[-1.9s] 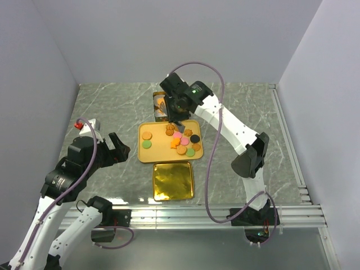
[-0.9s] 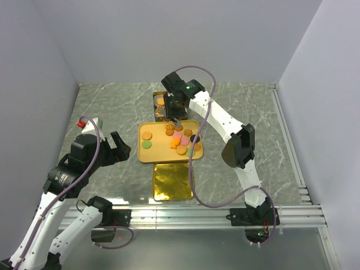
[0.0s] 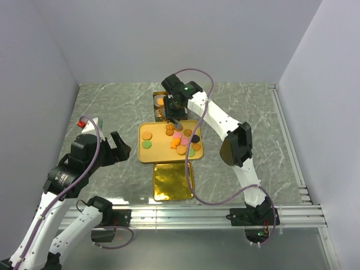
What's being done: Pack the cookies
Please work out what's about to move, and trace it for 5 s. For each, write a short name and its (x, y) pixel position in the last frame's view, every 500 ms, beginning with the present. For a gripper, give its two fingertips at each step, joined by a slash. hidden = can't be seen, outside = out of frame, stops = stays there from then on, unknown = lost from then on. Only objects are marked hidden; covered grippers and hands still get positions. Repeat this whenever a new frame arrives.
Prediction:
metal tongs: (170, 119) (170, 120) (171, 115) (181, 124) (184, 138) (182, 144) (179, 145) (177, 146) (174, 143) (172, 129) (180, 113)
orange fish-shaped cookie: (175, 143) (175, 143) (175, 143) (175, 143) (175, 143) (174, 143) (173, 143) (171, 143) (168, 141) (163, 127) (171, 110)
robot's right gripper: (169, 122)/(176, 121) (168, 123)/(176, 122) (169, 119)/(177, 119) (179, 126)/(187, 125) (184, 147)/(193, 145) (181, 152)/(190, 149) (177, 151)/(187, 148) (176, 152)/(185, 149) (175, 150)/(182, 148) (170, 135)/(177, 134) (180, 116)/(187, 116)

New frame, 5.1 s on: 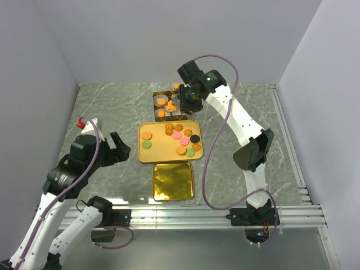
metal tongs: (183, 109) (187, 106) (187, 109) (186, 109) (186, 110) (187, 107) (203, 103) (226, 122) (231, 139) (231, 149) (231, 149)
orange fish-shaped cookie: (174, 106) (180, 106) (179, 110) stops
robot's left gripper: (110, 153)/(129, 148) (110, 154)/(129, 149) (109, 154)/(129, 149) (109, 154)/(128, 149) (107, 153)/(127, 148) (106, 154)/(126, 148) (103, 154)/(123, 147) (100, 147)/(121, 141) (103, 145)/(123, 141) (104, 141)/(125, 138) (105, 140)/(126, 138)
robot's right gripper: (183, 113)/(190, 113) (187, 111)/(194, 111) (187, 113)/(193, 113) (187, 114)/(194, 114) (186, 114)/(194, 114) (187, 111)/(196, 112) (202, 108)/(211, 108) (224, 131)/(233, 132) (227, 144)/(235, 146) (223, 154)/(236, 157) (202, 150)/(218, 151)

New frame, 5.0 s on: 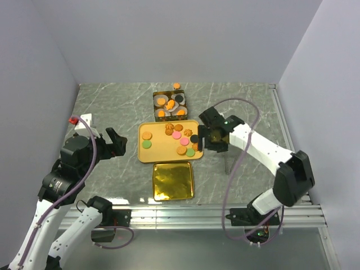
green tin lid with gold inside: (173, 181) (173, 181) (176, 181) (175, 156) (170, 115) (167, 113) (165, 107) (161, 106) (160, 108) (161, 103) (166, 98)
robot's left gripper: (105, 140)/(126, 138) (111, 140)/(131, 138) (113, 140)/(133, 136) (110, 122)/(131, 117) (121, 104)/(140, 101) (144, 108)/(155, 107) (152, 105)/(153, 105) (148, 104)/(150, 104) (156, 105)/(157, 105) (161, 109)/(162, 110) (155, 103)/(174, 117)
robot's right gripper: (202, 150)/(217, 151) (190, 168)/(202, 167) (192, 170)/(193, 170) (185, 144)/(185, 144) (190, 102)/(190, 102) (190, 105)/(190, 105) (188, 99)/(194, 101) (184, 78)/(193, 89) (168, 82)/(175, 96) (168, 94)/(168, 94) (174, 95)/(174, 95)

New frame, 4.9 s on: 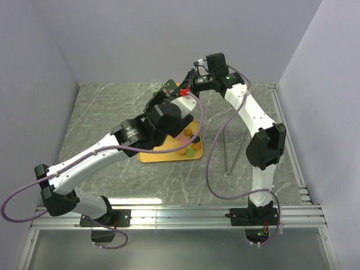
green tin lid with gold inside: (164, 98) (174, 94) (169, 93) (166, 93) (167, 99) (170, 101) (175, 102) (181, 103) (183, 103) stops
square cookie tin with paper cups: (170, 106) (170, 106) (170, 106) (170, 106) (170, 106) (172, 106) (176, 106) (183, 105) (187, 105) stops
robot's left gripper: (157, 104)/(175, 118) (127, 97)/(146, 98) (140, 105)/(151, 99) (145, 108)/(154, 102) (150, 107)/(156, 101) (155, 110)/(159, 105) (159, 106)/(163, 102) (163, 107)/(167, 103) (164, 107)/(169, 104) (167, 107)/(172, 104) (168, 107)/(173, 103)
robot's right gripper: (171, 96)/(171, 96) (179, 84)/(180, 84) (174, 90)/(174, 91) (173, 88)/(173, 89) (174, 96)/(174, 97) (179, 99)/(179, 100) (183, 99)/(186, 106) (188, 99)/(194, 107) (196, 99)/(206, 108) (220, 97)/(221, 99) (207, 108)/(207, 108)

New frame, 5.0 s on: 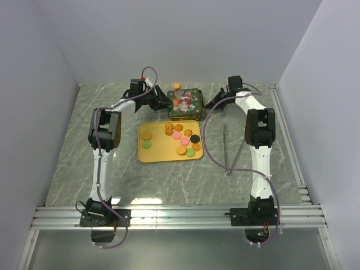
green tin lid with gold inside: (184, 103) (182, 103) (180, 103) (179, 103) (181, 101) (180, 102) (178, 103) (177, 103) (177, 103) (178, 103) (180, 103)
square cookie tin with paper cups: (187, 105) (184, 105) (182, 105) (182, 105) (182, 105) (181, 105) (178, 106) (177, 106) (177, 106) (178, 106) (180, 105)
robot's left gripper: (168, 107)/(173, 103) (167, 107)/(173, 102) (166, 109)/(176, 103) (166, 109)/(178, 104) (166, 104)/(180, 98) (165, 109)/(179, 105) (162, 108)/(177, 103) (160, 107)/(176, 103) (161, 107)/(176, 104) (162, 107)/(177, 104) (164, 106)/(180, 104)
robot's right gripper: (205, 107)/(205, 107) (199, 107)/(199, 107) (198, 107)/(198, 107) (198, 109)/(198, 109) (197, 109)/(197, 109) (197, 110)/(197, 110) (195, 110)/(195, 110) (193, 111)/(193, 111) (193, 111)/(193, 111) (194, 111)/(194, 111) (198, 106)/(201, 109)

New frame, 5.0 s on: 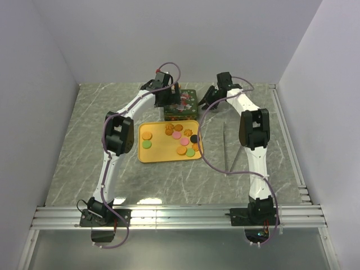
robot's left gripper: (164, 106)/(180, 104) (165, 107)/(180, 104) (164, 107)/(180, 104) (164, 107)/(180, 104) (150, 111)/(166, 108) (132, 103)/(150, 99) (118, 109)/(137, 105) (106, 108)/(127, 103) (94, 128)/(115, 121) (93, 134)/(112, 128) (93, 132)/(111, 126)
robot's right gripper: (198, 105)/(202, 108) (190, 87)/(190, 87) (186, 109)/(186, 109) (187, 108)/(187, 108) (188, 108)/(188, 108) (189, 109)/(189, 109) (192, 101)/(192, 101) (198, 87)/(198, 87) (202, 111)/(212, 111) (211, 135)/(227, 133) (217, 135)/(234, 130)

